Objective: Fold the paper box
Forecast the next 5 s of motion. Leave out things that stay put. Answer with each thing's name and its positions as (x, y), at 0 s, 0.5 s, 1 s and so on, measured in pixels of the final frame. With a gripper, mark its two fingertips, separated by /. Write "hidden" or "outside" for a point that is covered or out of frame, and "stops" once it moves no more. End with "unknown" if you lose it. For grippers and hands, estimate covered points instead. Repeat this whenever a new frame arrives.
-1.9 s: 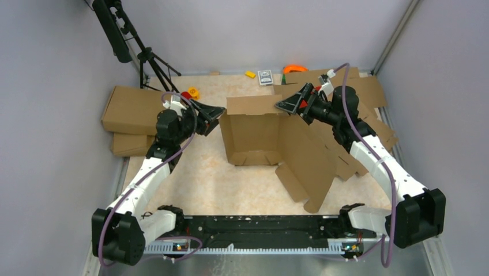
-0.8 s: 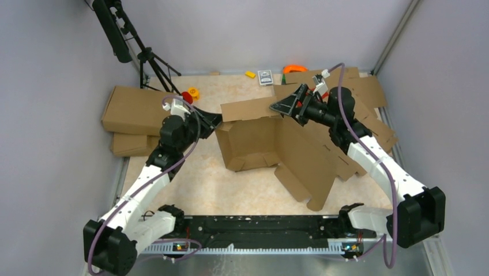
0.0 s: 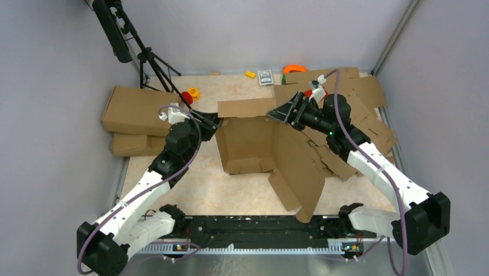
robot's left gripper: (219, 118)/(222, 113) (220, 112)/(223, 108) (227, 108)/(230, 104) (228, 110)/(232, 106) (229, 111)/(232, 107) (229, 111)/(233, 107) (229, 112)/(233, 107) (229, 112)/(233, 108) (228, 112)/(232, 108) (228, 113)/(233, 107) (228, 117)/(234, 106)
robot's right gripper: (268, 113)/(277, 118) (268, 111)/(277, 115) (272, 107)/(282, 109) (273, 105)/(285, 111) (283, 96)/(291, 111) (280, 103)/(289, 115) (281, 103)/(293, 116) (288, 88)/(296, 106) (281, 91)/(292, 106) (282, 101)/(291, 112) (280, 102)/(290, 113)

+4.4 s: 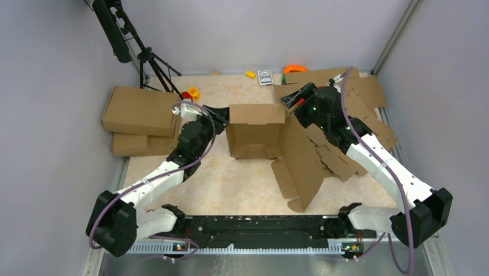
brown cardboard box: (276, 148) (275, 149) (275, 149) (273, 147) (272, 145) (269, 145) (267, 145) (267, 145) (266, 146) (264, 146) (261, 146)
robot's left gripper: (228, 113)/(233, 107) (228, 117)/(234, 106) (226, 118)/(233, 105) (222, 117)/(228, 103) (215, 111)/(218, 101) (222, 111)/(223, 109) (224, 116)/(224, 115) (207, 110)/(207, 110) (222, 107)/(222, 107) (222, 108)/(222, 108) (223, 111)/(223, 111)
robot's right gripper: (282, 99)/(291, 111) (280, 102)/(290, 113) (280, 103)/(290, 113) (280, 103)/(290, 113) (279, 103)/(290, 113) (275, 105)/(286, 114) (273, 105)/(284, 114) (272, 105)/(284, 113) (266, 108)/(278, 115) (270, 108)/(277, 113) (270, 106)/(278, 113)

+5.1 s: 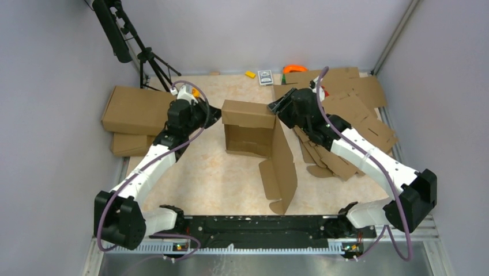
robot's left gripper: (223, 111)/(224, 111) (221, 112)/(222, 112) (215, 117)/(220, 113) (214, 122)/(221, 117) (212, 121)/(219, 116) (207, 123)/(218, 118) (197, 121)/(213, 123) (201, 115)/(219, 131) (221, 105)/(231, 127) (234, 107)/(240, 129) (236, 109)/(239, 122)

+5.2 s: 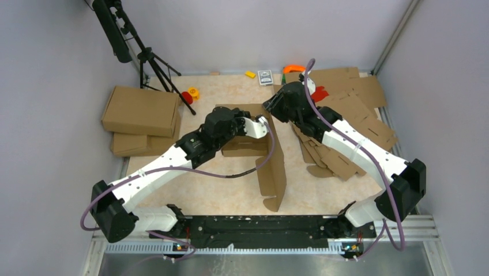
brown cardboard box: (254, 146) (276, 152) (275, 142) (267, 144) (261, 137) (260, 142) (261, 137) stops
robot's left gripper: (239, 111)/(239, 113) (243, 111)/(243, 111) (231, 120)/(231, 120) (224, 151)/(224, 151) (219, 158)/(219, 158) (216, 159)/(220, 160) (221, 154)/(221, 154) (214, 154)/(223, 156) (208, 147)/(224, 147) (196, 146)/(215, 139) (203, 148)/(221, 143)
robot's right gripper: (264, 105)/(269, 108) (273, 98)/(284, 107) (320, 84)/(333, 96) (319, 132)/(332, 138) (290, 166)/(305, 172) (288, 171)/(305, 176) (290, 169)/(306, 174) (295, 161)/(314, 167) (297, 159)/(310, 167) (297, 164)/(308, 169) (300, 161)/(304, 163)

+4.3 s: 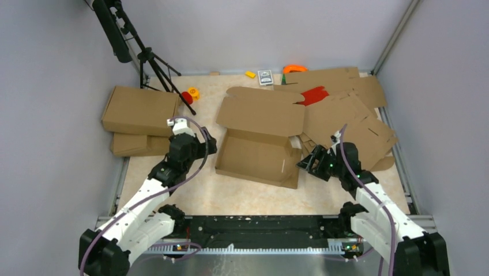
robot's left gripper: (195, 145)/(214, 140) (200, 146)/(219, 140) (204, 150)/(220, 146) (211, 152)/(225, 150) (219, 156)/(221, 156) (220, 158)/(221, 158) (222, 158)/(223, 158) (222, 158)/(222, 158) (218, 160)/(218, 160) (218, 163)/(218, 163) (221, 163)/(221, 163)
robot's right gripper: (297, 164)/(308, 170) (298, 160)/(307, 163) (300, 157)/(300, 158) (298, 161)/(307, 163) (300, 159)/(300, 159) (286, 153)/(287, 153) (278, 157)/(285, 158) (291, 147)/(299, 149) (313, 165)/(320, 169) (296, 159)/(301, 163) (292, 155)/(296, 158)

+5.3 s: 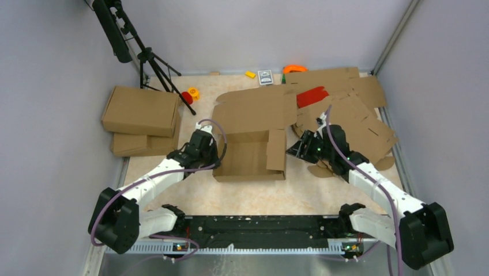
robot's right gripper: (287, 151)/(294, 154) (287, 156)/(295, 159) (287, 155)/(290, 156) (282, 153)/(287, 155) (280, 151)/(285, 154) (280, 153)/(285, 157) (279, 161)/(285, 162) (284, 165)/(288, 165) (284, 162)/(290, 162) (283, 160)/(283, 160) (283, 157)/(288, 157)

